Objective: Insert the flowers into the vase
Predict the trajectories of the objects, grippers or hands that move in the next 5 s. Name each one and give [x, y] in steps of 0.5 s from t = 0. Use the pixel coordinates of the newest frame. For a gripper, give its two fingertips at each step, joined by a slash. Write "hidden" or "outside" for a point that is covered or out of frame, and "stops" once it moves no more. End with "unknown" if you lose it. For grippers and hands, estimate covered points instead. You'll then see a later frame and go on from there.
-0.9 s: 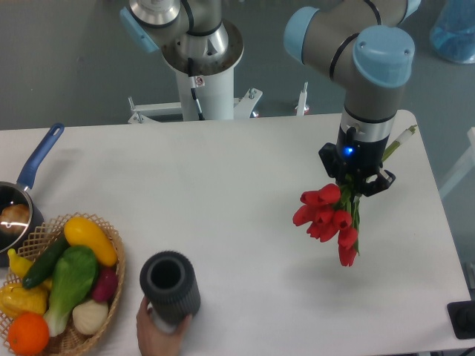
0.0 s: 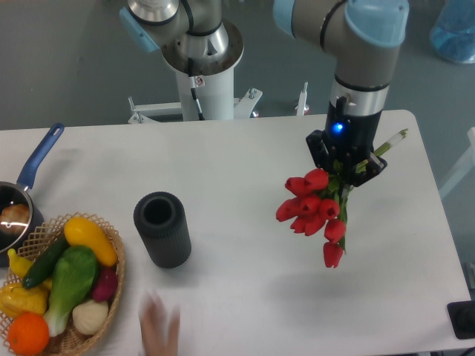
red tulip bouquet: [324, 199] [275, 204] [210, 188] [182, 171] [154, 154] [141, 152] [141, 166] [142, 180] [145, 196] [147, 207] [152, 210]
black two-finger gripper: [336, 179]/[347, 182] [297, 180]/[307, 183] [230, 159]/[240, 165] [200, 153]/[207, 160] [170, 146]/[175, 156] [155, 148]/[159, 159] [153, 161]/[157, 172] [153, 175]/[157, 185] [157, 188]/[161, 199] [157, 190]/[167, 214] [161, 167]/[187, 225]

